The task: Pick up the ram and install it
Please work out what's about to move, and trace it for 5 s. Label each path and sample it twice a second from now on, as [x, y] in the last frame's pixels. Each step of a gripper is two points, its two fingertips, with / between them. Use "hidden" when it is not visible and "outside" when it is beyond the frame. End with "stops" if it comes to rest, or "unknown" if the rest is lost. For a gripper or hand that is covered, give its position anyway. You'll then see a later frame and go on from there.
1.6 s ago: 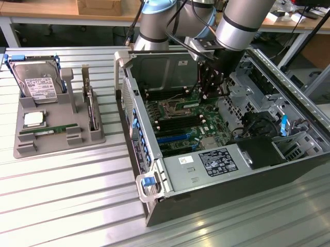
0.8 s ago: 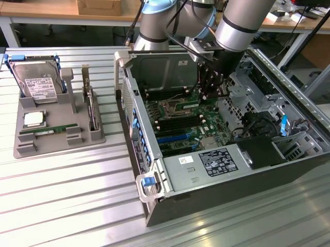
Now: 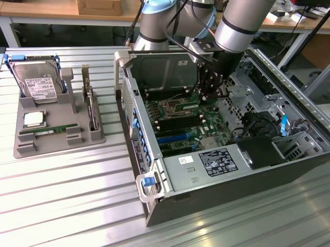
green RAM stick: [195, 105] [195, 105] [195, 105] [195, 106] [195, 106] [195, 106] [194, 107] [193, 108] [192, 109] [190, 110] [187, 112]
gripper: [200, 102]/[201, 103] [200, 103]/[200, 103] [200, 103]/[200, 103] [200, 103]/[200, 104] [200, 104]/[200, 104] [199, 104]/[200, 104] [199, 104]/[199, 105] [198, 105]/[199, 106] [196, 107]/[197, 107] [194, 108]/[194, 109] [191, 109]/[192, 110]

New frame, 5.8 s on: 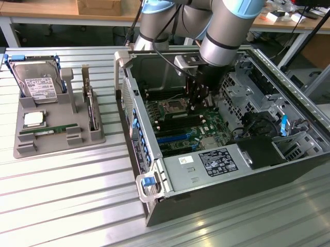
green RAM stick: [185, 114] [185, 115] [184, 117] [183, 119] [183, 120] [182, 121] stops
gripper: [189, 111]/[190, 112] [189, 113]/[190, 113] [189, 115]/[189, 115] [188, 116]/[188, 117] [188, 118]/[188, 118] [187, 119]/[188, 119] [186, 119]/[187, 120] [186, 119]/[186, 120] [186, 120]/[186, 120] [186, 117]/[187, 119] [194, 116]/[194, 116]

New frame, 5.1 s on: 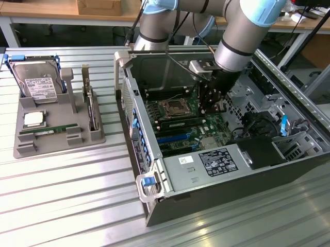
gripper: [197, 116]/[197, 116] [211, 114]/[211, 114] [216, 109]/[216, 109] [220, 103]/[220, 103] [220, 103]/[220, 103] [214, 105]/[214, 105] [209, 109]/[209, 109] [205, 114]/[205, 114] stops

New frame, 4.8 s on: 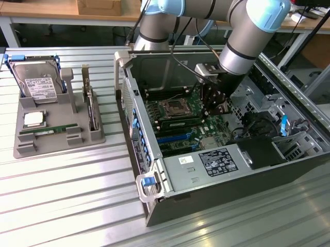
gripper: [203, 117]/[203, 117] [202, 115]/[202, 115] [188, 117]/[188, 118] [174, 119]/[174, 119] [167, 122]/[167, 122] [166, 124]/[166, 124] [170, 121]/[170, 121] [189, 118]/[190, 118] [203, 116]/[203, 116] [215, 113]/[215, 113] [220, 104]/[220, 104]

